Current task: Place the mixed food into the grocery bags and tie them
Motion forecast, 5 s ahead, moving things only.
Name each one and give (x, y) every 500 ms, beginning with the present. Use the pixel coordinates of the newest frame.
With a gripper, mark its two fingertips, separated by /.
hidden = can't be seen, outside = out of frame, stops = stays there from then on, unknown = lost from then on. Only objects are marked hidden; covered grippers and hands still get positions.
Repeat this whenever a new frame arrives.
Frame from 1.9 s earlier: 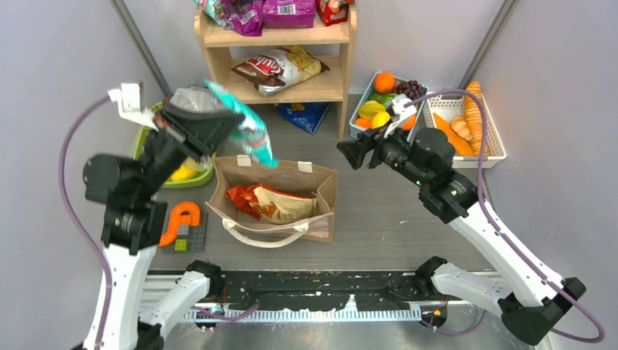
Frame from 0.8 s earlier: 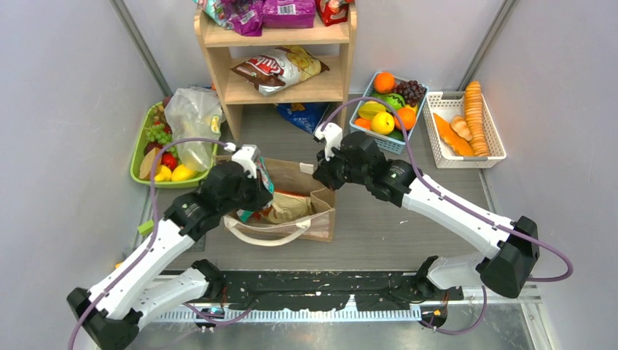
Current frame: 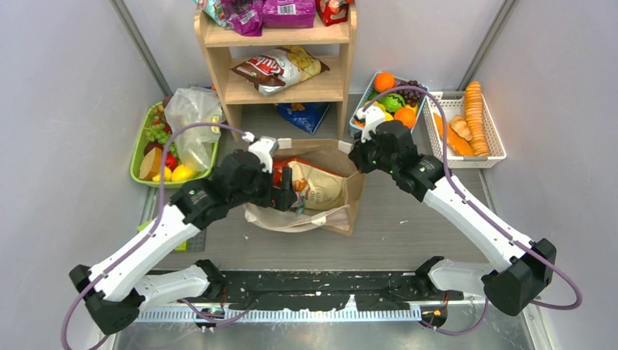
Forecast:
teal snack packet: (294, 202) (345, 182) (399, 182) (424, 189) (424, 189) hidden hidden hidden hidden (424, 189) (424, 189)
brown tote bag: (305, 186) (365, 181) (423, 187) (450, 191) (458, 191) (463, 190) stops
red and cream chip bag: (307, 184) (370, 175) (430, 179) (457, 186) stops
clear lemon-print plastic bag: (194, 126) (194, 126) (194, 126) (194, 126) (194, 126) (194, 126) (196, 121) (235, 122) (304, 185) (310, 193) (311, 196)
robot's left gripper: (269, 189)/(296, 197) (254, 177)/(284, 185) (261, 187)/(289, 194) (241, 182)/(271, 185) (198, 166)/(229, 153) (182, 153)/(206, 135) (200, 139)/(201, 138) (231, 154)/(232, 154) (264, 205)/(283, 202) (260, 204)/(282, 209) (270, 219)/(293, 222)
robot's right gripper: (352, 155)/(353, 155) (418, 161)/(419, 161) (489, 187)/(490, 188) (495, 141)/(531, 162) (384, 116)/(416, 114) (320, 155)/(343, 142) (316, 159)/(339, 146) (322, 176)/(343, 162) (350, 182)/(375, 169) (349, 194)/(369, 186) (331, 230)/(346, 215)

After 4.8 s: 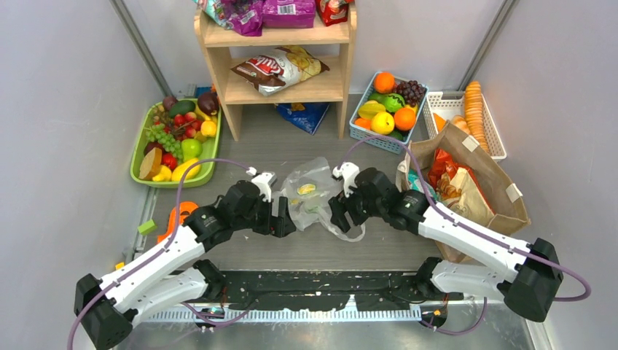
clear lemon-print plastic bag: (312, 196) (308, 196) (303, 190) (300, 179) (298, 174) (291, 169) (292, 170) (300, 169) (313, 170) (305, 182) (298, 194)
robot's left gripper: (273, 221)/(294, 226) (253, 211)/(278, 206) (271, 193)/(273, 193) (248, 168)/(251, 166) (245, 174)/(273, 170) (259, 230)/(278, 228) (264, 225)/(279, 222) (280, 213)/(281, 212) (256, 194)/(257, 194) (255, 201)/(257, 201) (258, 203)/(259, 203)
robot's right gripper: (333, 221)/(349, 206) (338, 236)/(340, 234) (324, 212)/(324, 211) (363, 186)/(364, 186) (338, 188)/(339, 188) (325, 183)/(326, 183) (326, 182)/(326, 182) (328, 186)/(328, 186) (370, 179)/(371, 179) (338, 193)/(358, 176) (306, 208)/(318, 177)

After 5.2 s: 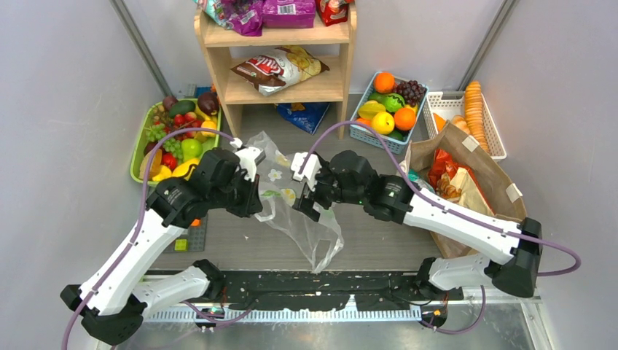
clear lemon-print plastic bag: (295, 200) (301, 206) (293, 202) (290, 203) (284, 204) (287, 203) (282, 190) (258, 181) (254, 198) (255, 219) (252, 216)
robot's left gripper: (261, 207)/(262, 208) (258, 204)/(261, 206) (222, 183)/(249, 189) (247, 186)/(267, 188) (258, 196)/(269, 196) (259, 187)/(263, 187) (239, 170)/(240, 171) (216, 163)/(218, 164) (205, 169)/(207, 169) (234, 170)/(236, 170) (238, 168)/(239, 169)
robot's right gripper: (295, 207)/(305, 176) (284, 196)/(284, 195) (283, 185)/(283, 185) (284, 181)/(284, 180) (284, 175)/(285, 174) (284, 175)/(284, 175) (291, 172)/(294, 169) (312, 180)/(333, 164) (319, 183)/(341, 171) (286, 200)/(304, 185) (293, 198)/(310, 179)

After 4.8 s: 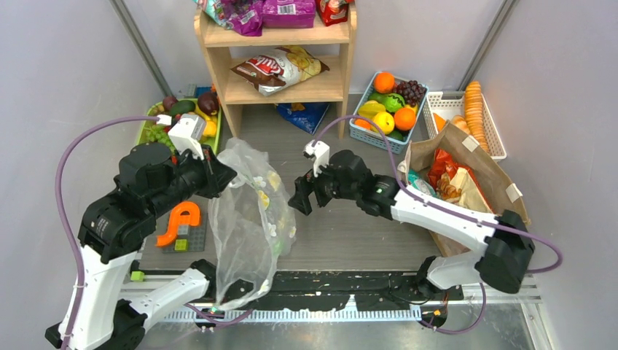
clear lemon-print plastic bag: (251, 217) (253, 215) (257, 206) (282, 181) (294, 172) (299, 171) (300, 172) (279, 177) (293, 186) (299, 199) (280, 201)
robot's left gripper: (236, 169)/(237, 169) (239, 166)/(240, 166) (230, 157)/(232, 157) (222, 158)/(224, 158) (217, 158)/(219, 159) (203, 158)/(218, 159) (215, 164)/(217, 164) (249, 157)/(251, 158) (232, 124)/(233, 124) (224, 156)/(226, 156) (214, 143)/(215, 143)
robot's right gripper: (290, 203)/(308, 186) (272, 208)/(290, 184) (270, 212)/(292, 192) (338, 169)/(341, 168) (346, 163)/(371, 153) (345, 163)/(371, 154) (341, 171)/(367, 161) (298, 186)/(318, 163) (309, 218)/(320, 186) (330, 172)/(354, 146) (334, 171)/(362, 153)

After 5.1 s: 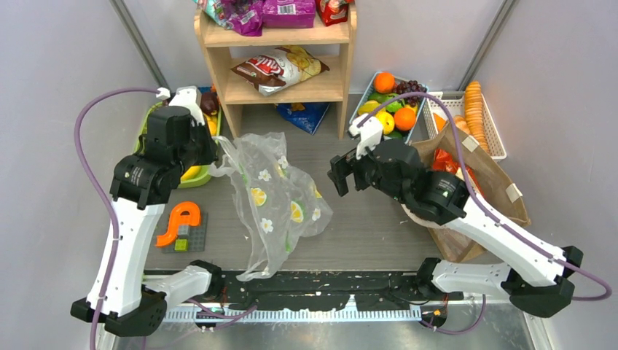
clear lemon-print plastic bag: (273, 200) (269, 200) (275, 194) (281, 184) (273, 177) (279, 175) (291, 176) (301, 178) stops
robot's left gripper: (214, 145)/(216, 145) (215, 152)/(217, 151) (210, 152)/(212, 152) (215, 168)/(216, 168) (233, 176)/(234, 176) (233, 173)/(234, 173) (228, 171)/(229, 171) (248, 176)/(249, 176) stops
robot's right gripper: (328, 175)/(356, 157) (273, 230)/(297, 202) (272, 240)/(296, 216) (317, 198)/(342, 182) (291, 173)/(313, 156) (291, 161)/(312, 147) (318, 144)/(339, 135) (357, 101)/(385, 100) (373, 114)/(399, 115) (370, 122)/(395, 127) (370, 121)/(391, 127)

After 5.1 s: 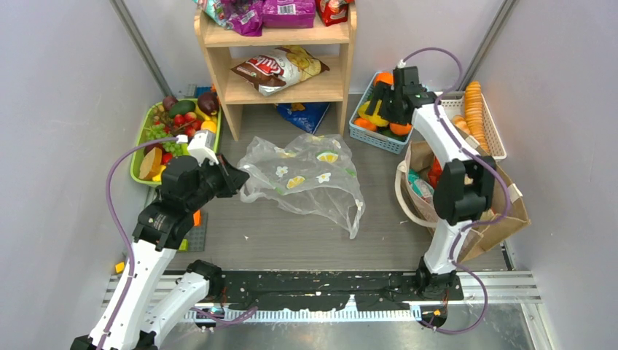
clear lemon-print plastic bag: (303, 178) (298, 179) (297, 176) (296, 172) (295, 167) (289, 194) (289, 195) (289, 186) (287, 166) (297, 145) (289, 155)
round yellow fruit: (380, 115) (335, 166) (314, 189) (305, 182) (296, 175) (288, 190) (284, 194) (286, 191) (300, 176) (333, 157) (319, 176)
robot's left gripper: (246, 174)/(248, 174) (242, 164)/(243, 164) (242, 168)/(243, 168) (249, 177)/(250, 176) (278, 176)/(278, 175) (266, 173)/(267, 172) (257, 175)/(258, 175) (253, 174)/(255, 174) (230, 161)/(231, 161) (196, 134)/(197, 134) (199, 135)/(200, 135)
robot's right gripper: (368, 114)/(389, 120) (325, 163)/(344, 153) (289, 236)/(302, 214) (284, 186)/(306, 174) (286, 173)/(308, 164) (286, 189)/(310, 175) (324, 166)/(349, 155) (337, 164)/(356, 155) (346, 108)/(347, 107) (358, 127)/(359, 126) (339, 134)/(355, 128)

